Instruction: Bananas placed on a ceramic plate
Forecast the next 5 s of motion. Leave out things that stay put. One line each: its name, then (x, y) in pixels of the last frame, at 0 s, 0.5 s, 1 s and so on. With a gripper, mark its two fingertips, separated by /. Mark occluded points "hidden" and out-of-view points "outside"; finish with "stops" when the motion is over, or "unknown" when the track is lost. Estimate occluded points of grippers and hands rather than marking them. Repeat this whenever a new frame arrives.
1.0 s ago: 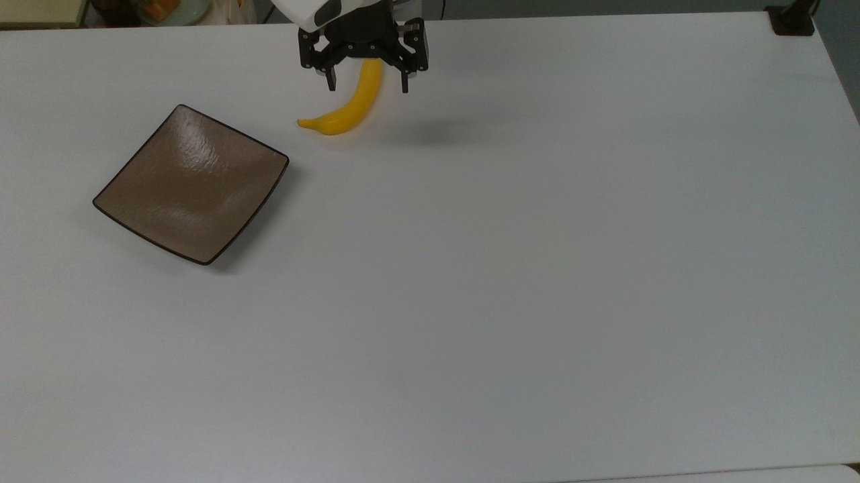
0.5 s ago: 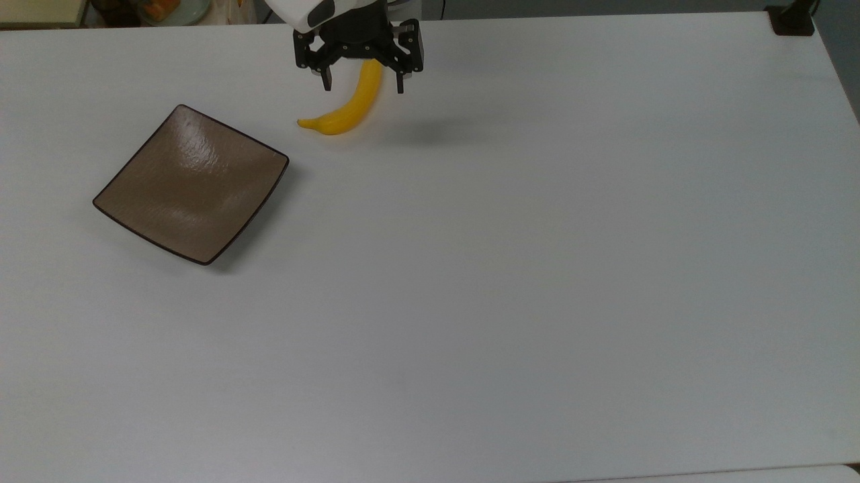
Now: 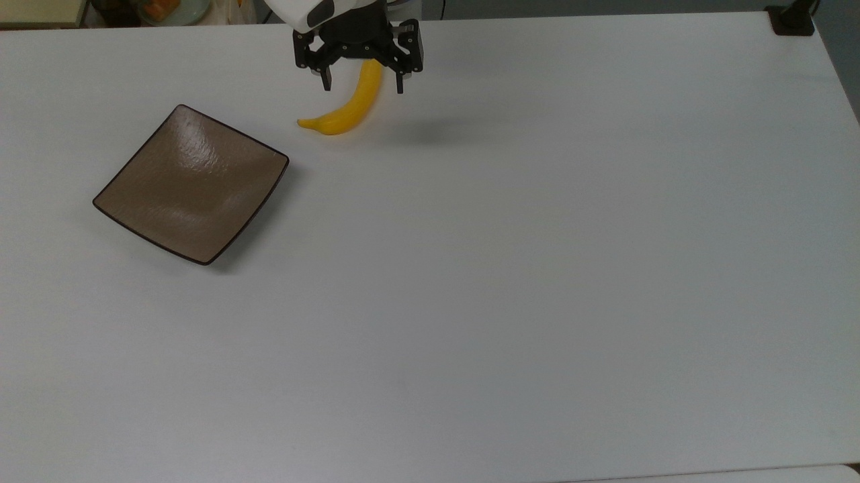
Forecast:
yellow banana: (355, 103) (355, 103) (355, 103) (355, 103) (355, 103) (355, 104) (353, 107) (351, 105) (306, 121) (234, 151) (193, 178)
gripper: (332, 86)/(398, 88) (332, 87)/(398, 89) (340, 85)/(400, 87) (347, 85)/(401, 88) (343, 96)/(392, 109) (356, 101)/(383, 109) (360, 104)/(376, 109) (359, 101)/(376, 105) (324, 109)/(341, 116) (252, 165)/(266, 174) (197, 175)/(217, 192)

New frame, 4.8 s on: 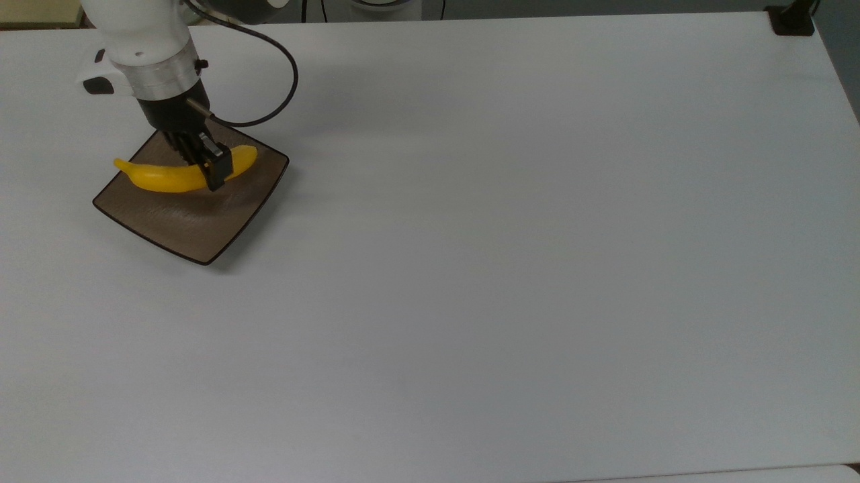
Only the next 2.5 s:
yellow banana: (189, 173) (201, 189) stops
gripper: (207, 179)/(221, 190) (185, 169)/(222, 199) (197, 149)/(250, 169) (238, 100)/(300, 113) (299, 62)/(368, 70) (305, 72)/(373, 81)

